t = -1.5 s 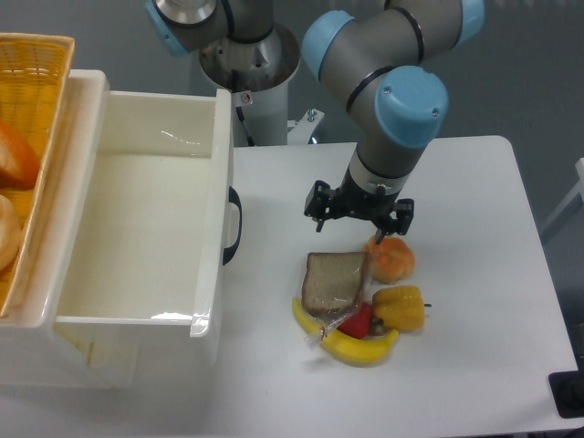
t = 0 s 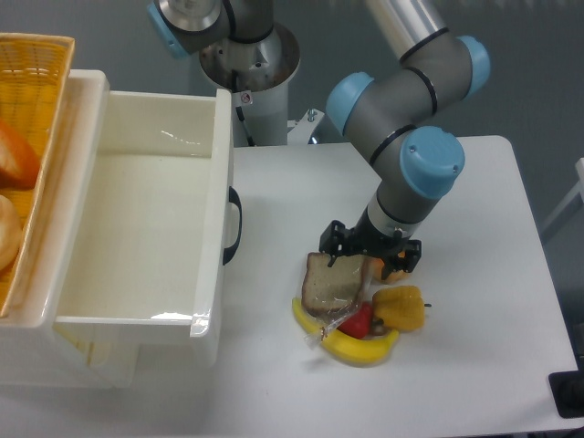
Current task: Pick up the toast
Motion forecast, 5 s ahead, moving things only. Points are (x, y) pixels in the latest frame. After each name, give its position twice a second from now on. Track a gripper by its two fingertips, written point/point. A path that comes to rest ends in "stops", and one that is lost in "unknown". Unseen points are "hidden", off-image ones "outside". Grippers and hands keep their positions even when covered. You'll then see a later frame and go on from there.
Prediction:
toast slice in clear wrap: (334, 284) (334, 284) (334, 284) (334, 284) (332, 284) (332, 281) (340, 278) (335, 239) (326, 197) (309, 163) (283, 141)
gripper: (383, 274)/(333, 263) (391, 282)/(343, 265) (385, 293)/(340, 273) (378, 297)/(334, 277) (365, 295)/(332, 279) (355, 289)/(342, 282) (363, 275)/(350, 269) (368, 229)/(354, 223) (353, 181)/(339, 174) (338, 149)/(323, 141) (322, 117)/(306, 109)

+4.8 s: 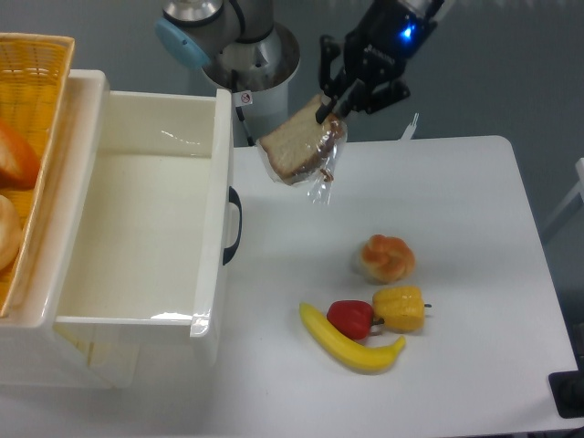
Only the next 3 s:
toast slice in clear wrap: (300, 144) (261, 137) (211, 143) (170, 163) (177, 229) (179, 248) (179, 248)
gripper: (331, 124)/(316, 116) (298, 116)/(282, 107) (245, 126)/(228, 117) (197, 148)/(181, 137) (181, 161)/(153, 142) (199, 171)/(147, 134) (268, 176)/(210, 144)

